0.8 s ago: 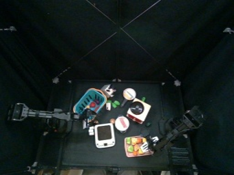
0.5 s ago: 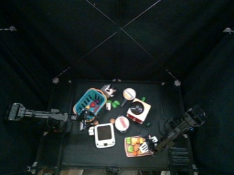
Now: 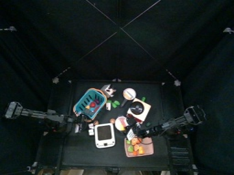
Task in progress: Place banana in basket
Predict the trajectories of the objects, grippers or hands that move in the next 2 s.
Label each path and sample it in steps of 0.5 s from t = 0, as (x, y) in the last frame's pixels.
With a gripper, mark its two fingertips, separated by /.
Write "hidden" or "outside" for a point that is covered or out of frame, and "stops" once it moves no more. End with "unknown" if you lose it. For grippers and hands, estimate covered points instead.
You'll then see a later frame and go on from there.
yellow banana piece: (122, 128) (105, 110) (100, 109) (96, 109) (92, 108)
robot's right gripper: (121, 132)/(124, 128) (104, 114)/(107, 110) (91, 103)/(93, 99) (88, 102)/(90, 99) (88, 102)/(91, 98)

